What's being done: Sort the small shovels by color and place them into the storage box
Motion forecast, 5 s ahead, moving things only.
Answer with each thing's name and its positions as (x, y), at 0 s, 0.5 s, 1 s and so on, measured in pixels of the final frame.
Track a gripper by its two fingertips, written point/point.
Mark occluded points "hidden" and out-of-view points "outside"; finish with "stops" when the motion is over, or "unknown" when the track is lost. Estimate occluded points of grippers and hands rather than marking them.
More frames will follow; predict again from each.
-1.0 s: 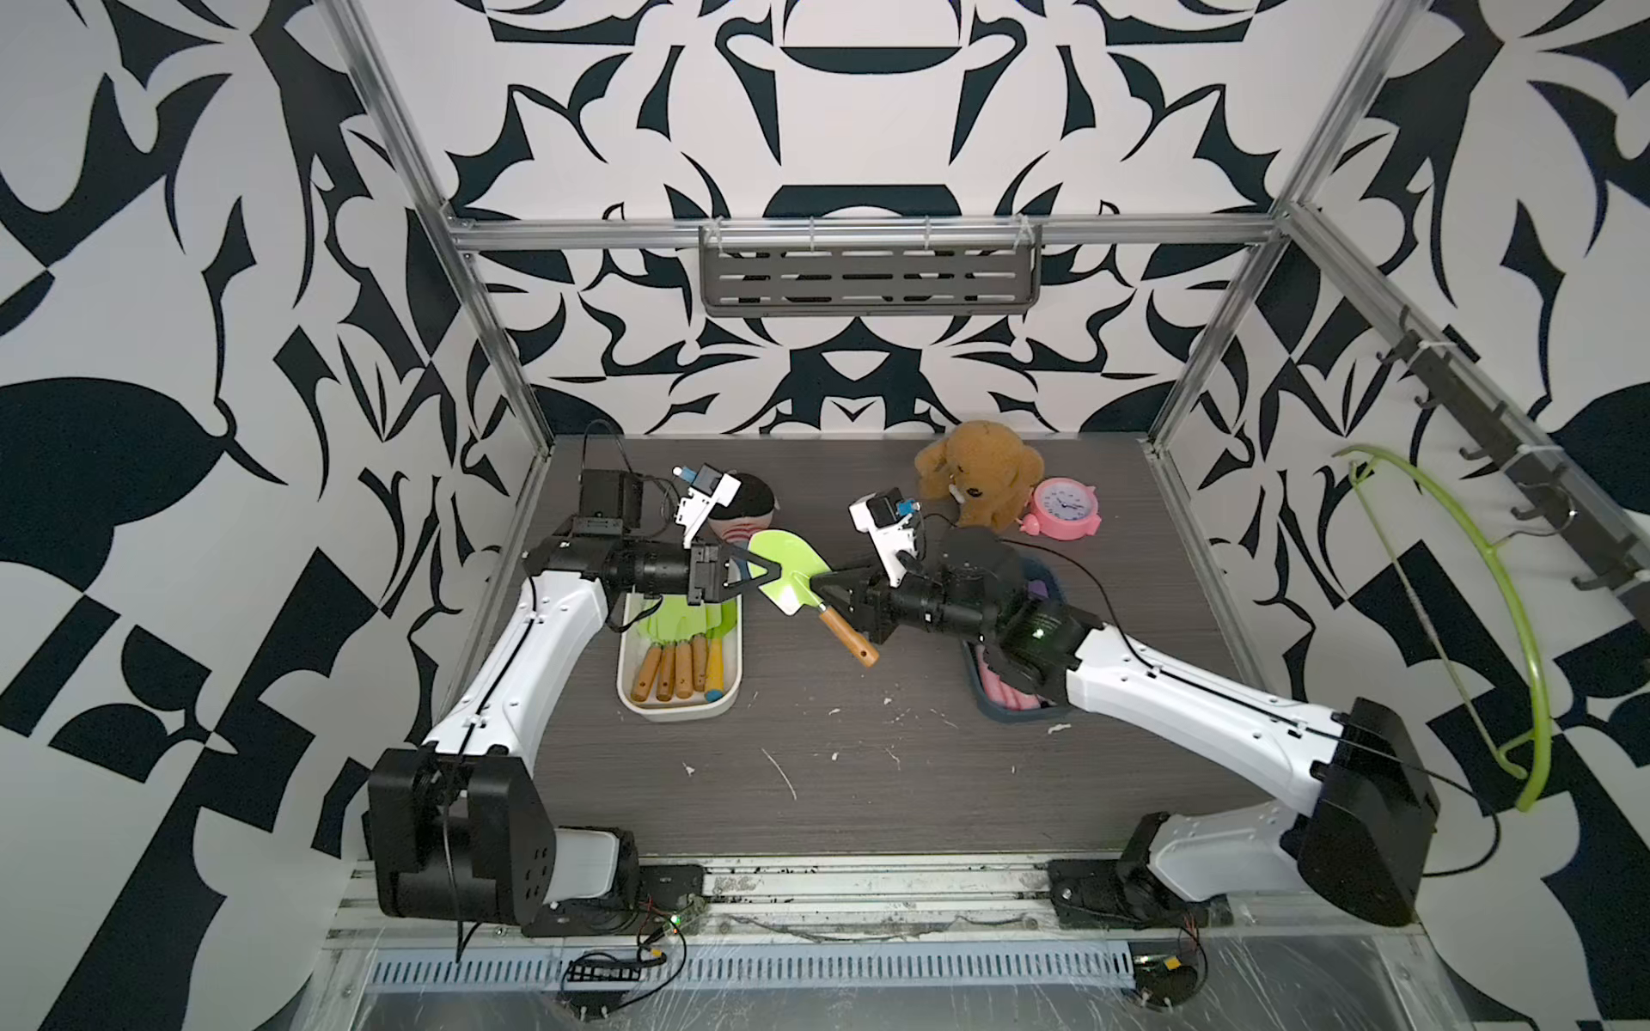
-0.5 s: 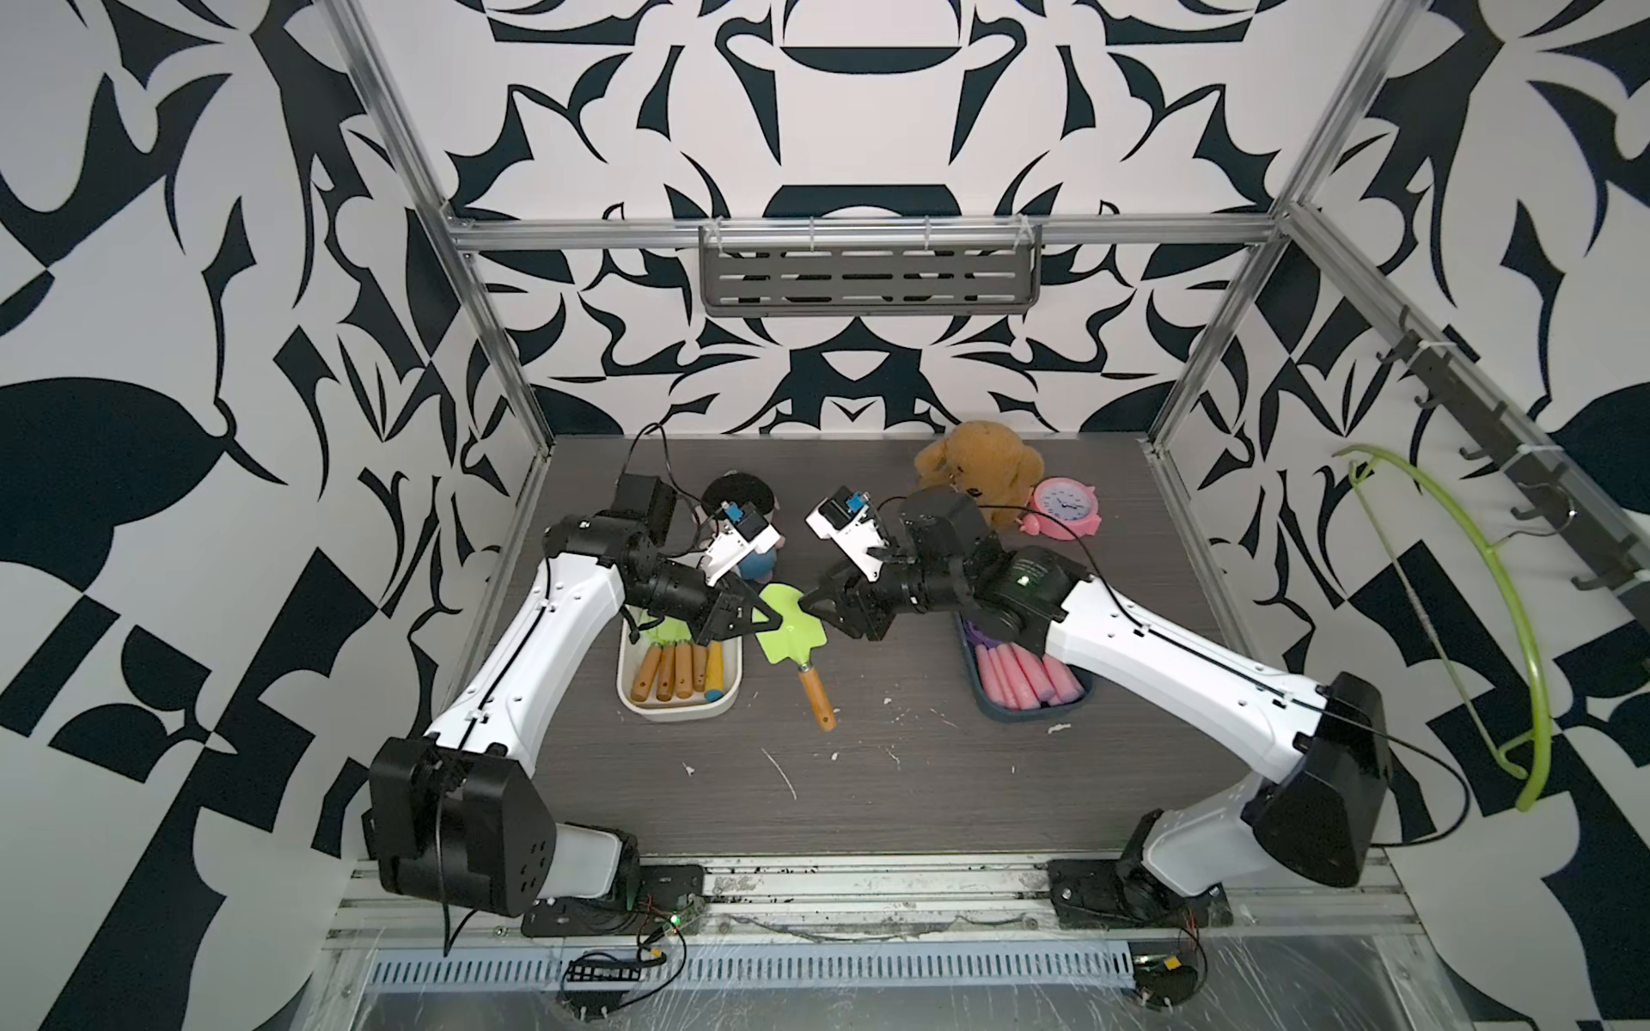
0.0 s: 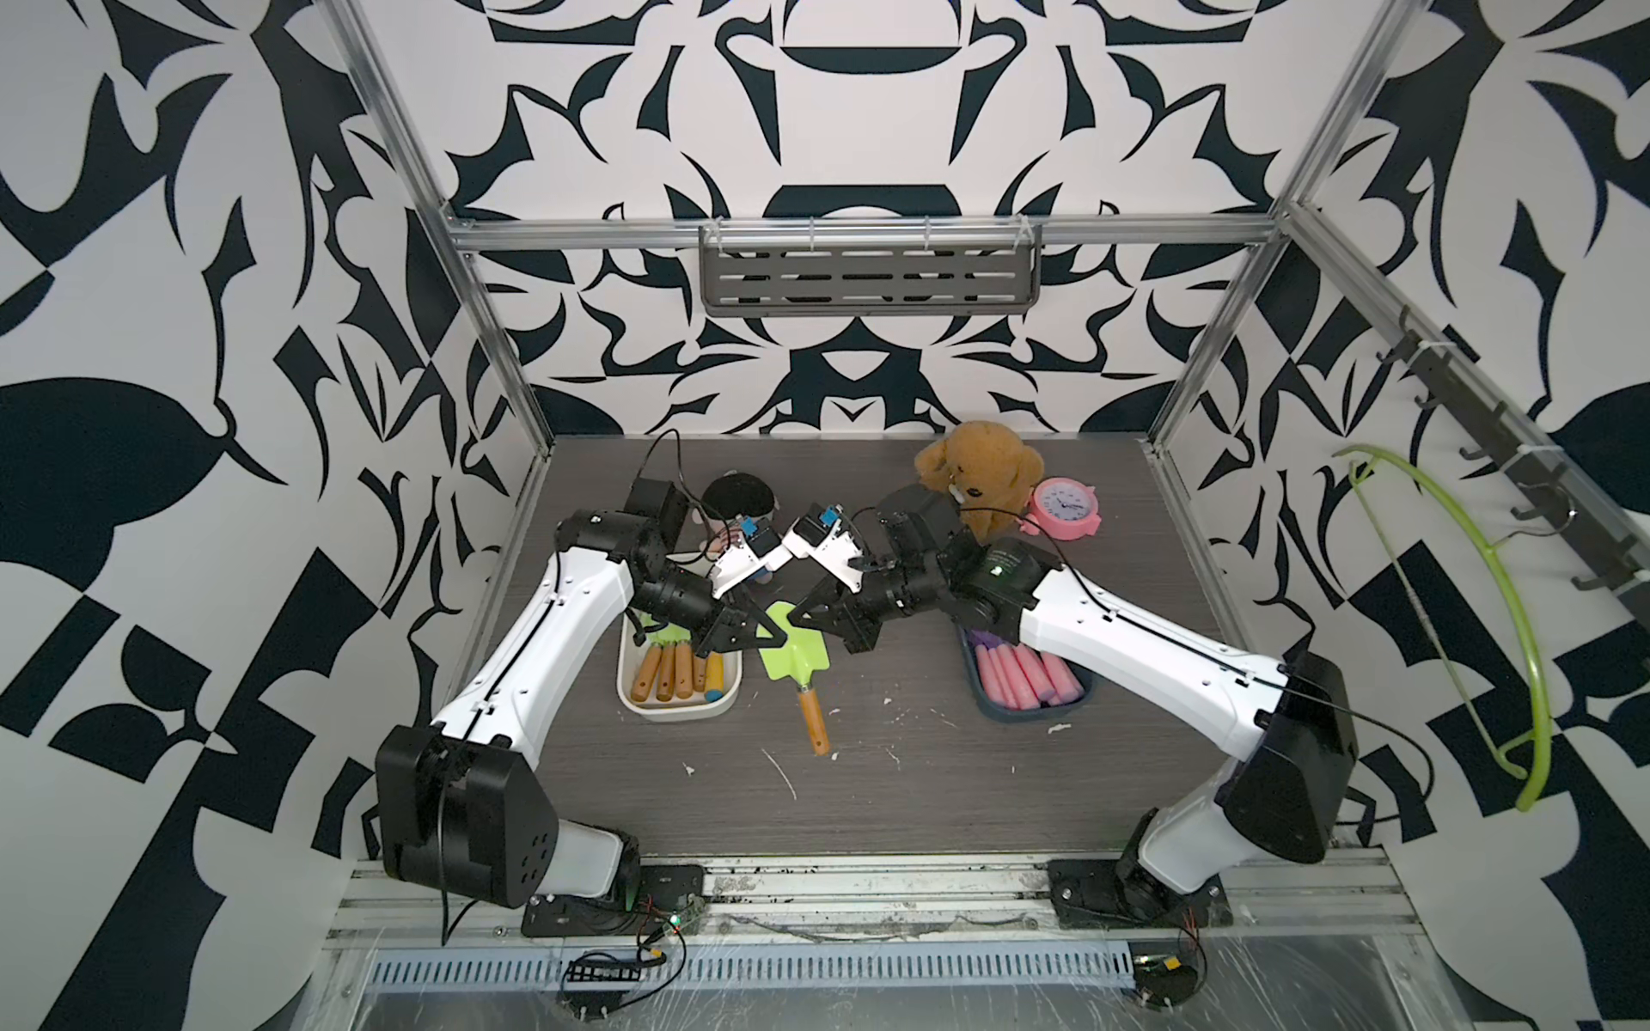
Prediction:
green shovel with wooden handle: (799, 668) (838, 613) (834, 596) (830, 591) (807, 587) (726, 579) (714, 624) (712, 625) (705, 626) (711, 626) (753, 627)
white storage box: (681, 637) (681, 637) (681, 637) (681, 637) (681, 637) (681, 637) (681, 637) (681, 637) (681, 637) (691, 636) (737, 634)
robot's left gripper: (783, 640)/(783, 641) (759, 594)/(783, 614) (794, 627)/(819, 648) (806, 623)/(825, 636) (812, 620)/(818, 625) (711, 621)/(724, 619) (685, 653)/(699, 650) (683, 656)/(708, 650) (609, 619)/(668, 592) (621, 626)/(674, 592) (695, 622)/(747, 598)
robot's right gripper: (789, 617)/(789, 617) (849, 568)/(849, 568) (861, 554)/(862, 554) (858, 550)/(858, 550) (852, 546)/(861, 549) (856, 552)/(886, 559) (856, 556)/(886, 562) (856, 563)/(887, 568) (934, 545)/(979, 551) (1042, 577)/(1102, 599) (981, 589)/(1030, 608)

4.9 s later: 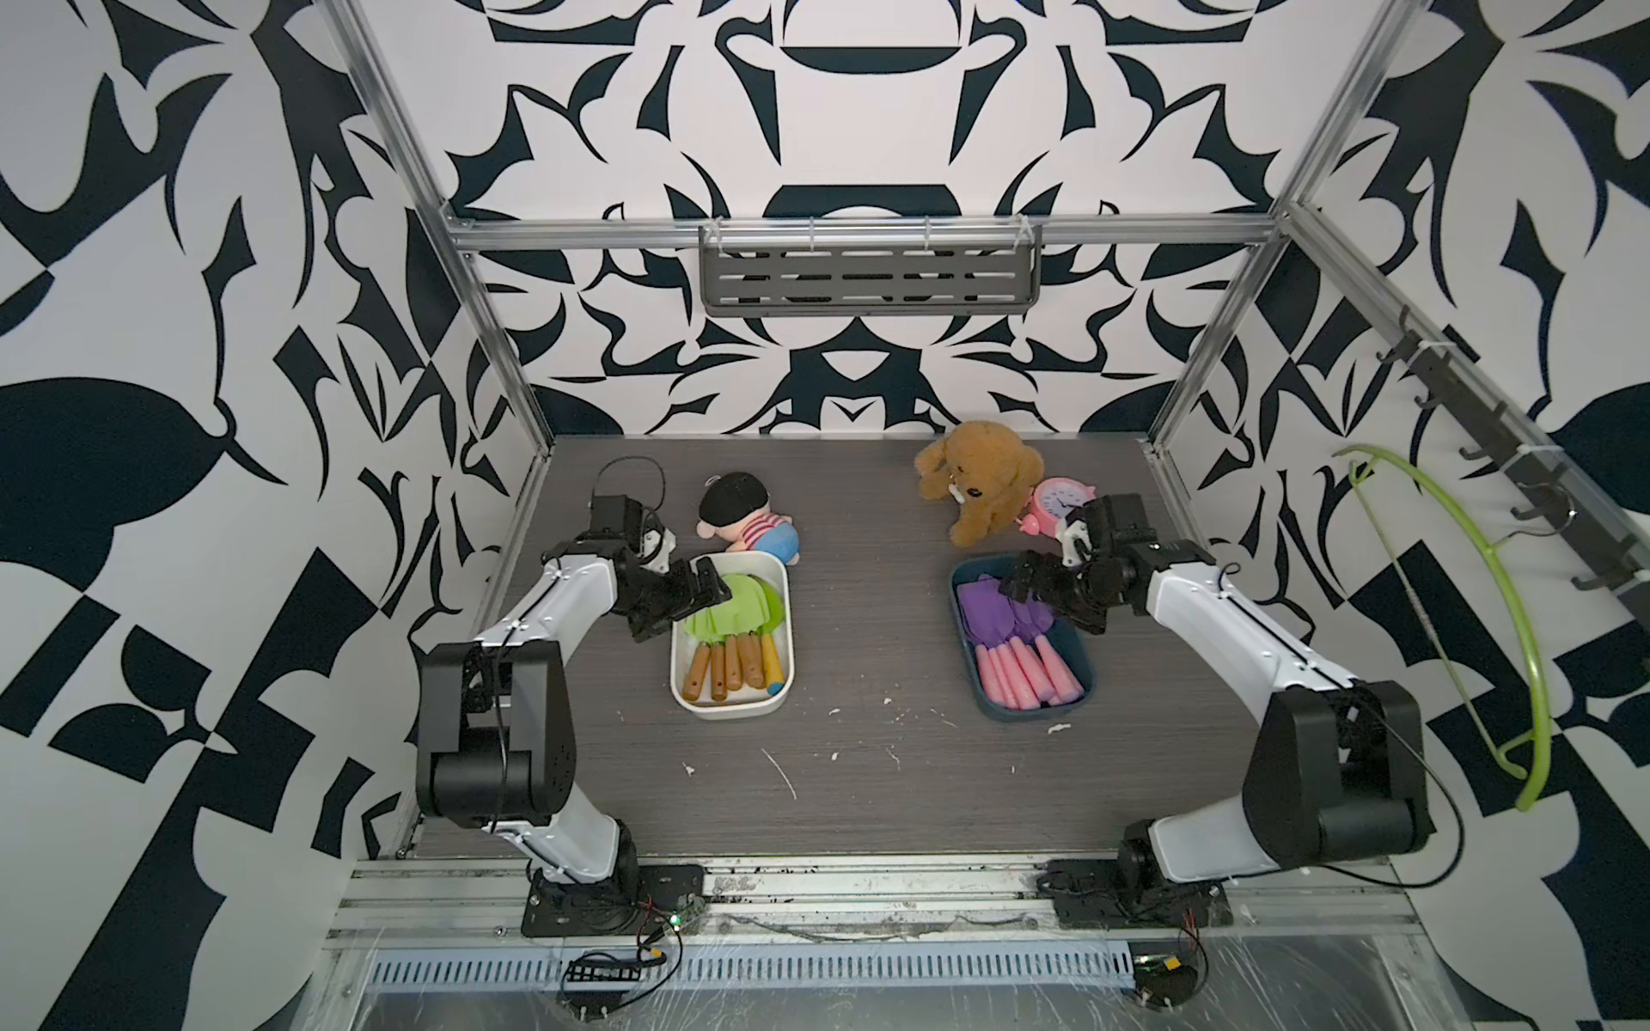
green shovel with wooden handle: (748, 626) (773, 629) (797, 631) (822, 634) (832, 637) stops
white storage box: (732, 634) (758, 636) (784, 637) (809, 639) (821, 644) stops
dark blue storage box: (1021, 637) (1008, 637) (995, 637) (982, 637) (966, 635) stops
robot's left gripper: (679, 622)/(730, 595) (737, 629)/(789, 608) (739, 628)/(791, 607) (759, 608)/(811, 593) (746, 590)/(803, 589) (620, 595)/(682, 584) stops
robot's right gripper: (1000, 586)/(1049, 609) (954, 599)/(1006, 615) (1035, 575)/(1088, 598) (985, 601)/(1033, 623) (979, 582)/(1035, 597) (1037, 570)/(1099, 575) (1037, 571)/(1100, 570) (1016, 544)/(1074, 536) (1041, 586)/(1105, 583) (1039, 596)/(1100, 597) (1038, 596)/(1100, 597)

